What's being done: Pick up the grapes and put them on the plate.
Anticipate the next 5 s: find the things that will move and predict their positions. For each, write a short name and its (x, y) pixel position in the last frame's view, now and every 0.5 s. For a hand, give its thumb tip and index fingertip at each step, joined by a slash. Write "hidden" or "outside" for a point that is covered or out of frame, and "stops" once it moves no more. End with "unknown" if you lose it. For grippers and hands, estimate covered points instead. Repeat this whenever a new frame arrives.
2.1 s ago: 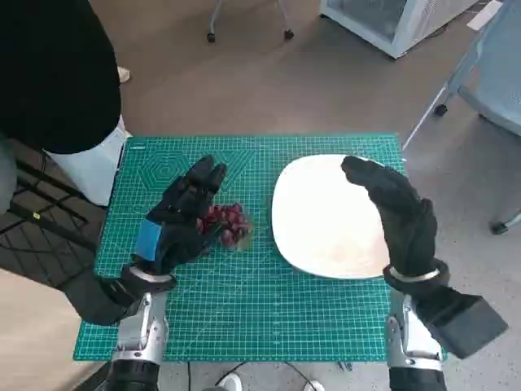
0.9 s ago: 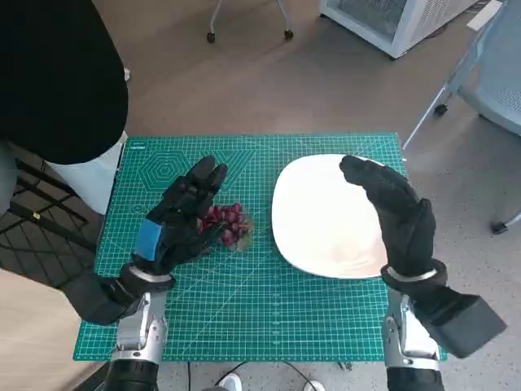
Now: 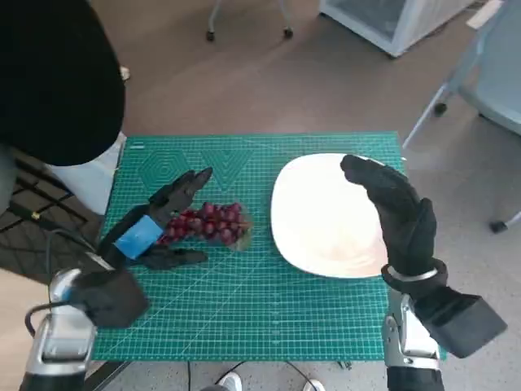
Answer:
left black-gloved robot hand: (205, 257)/(210, 170) (213, 266)/(220, 179) (220, 267)/(231, 185) (225, 257)/(238, 183) (227, 250)/(239, 185) (228, 245)/(237, 187) (229, 243)/(237, 188) (228, 240)/(239, 191) (227, 232)/(242, 197) (226, 230)/(242, 198) (225, 228)/(241, 197)

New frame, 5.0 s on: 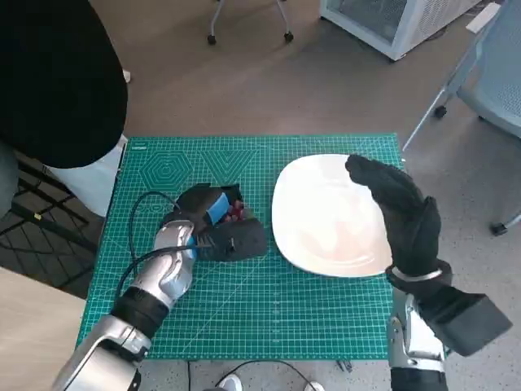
bunch of red grapes: (212, 218) (212, 217) (213, 213) (212, 205) (217, 203) (236, 196) (295, 179) (336, 169) (350, 172) (349, 178) (341, 187)
left black-gloved robot hand: (225, 228)/(241, 197) (225, 226)/(241, 197) (224, 224)/(240, 191) (220, 214)/(239, 179) (224, 210)/(244, 176) (243, 204)/(263, 172) (300, 187)/(324, 153) (340, 178)/(371, 146) (354, 180)/(389, 152) (353, 188)/(386, 157) (354, 197)/(383, 159)
right black-gloved robot hand: (431, 199)/(348, 161) (431, 197)/(348, 160) (431, 196)/(348, 158) (431, 196)/(349, 159) (434, 197)/(351, 159) (441, 196)/(357, 157) (458, 199)/(371, 155) (478, 206)/(388, 156) (490, 214)/(400, 160) (497, 219)/(408, 162) (498, 220)/(409, 162)

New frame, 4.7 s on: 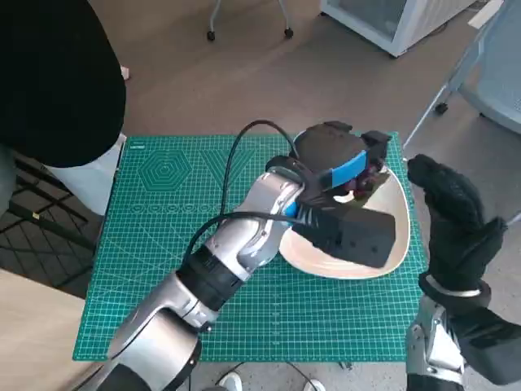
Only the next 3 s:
bunch of red grapes: (348, 180) (336, 192) (326, 201) stops
left black-gloved robot hand: (353, 191)/(383, 158) (356, 202)/(383, 160) (356, 208)/(382, 155) (342, 197)/(367, 127) (295, 181)/(293, 113) (239, 189)/(235, 136) (230, 198)/(225, 138)
right black-gloved robot hand: (500, 220)/(411, 162) (497, 219)/(408, 163) (494, 219)/(405, 163) (492, 216)/(401, 161) (485, 214)/(395, 160) (471, 209)/(384, 159) (459, 205)/(373, 158)

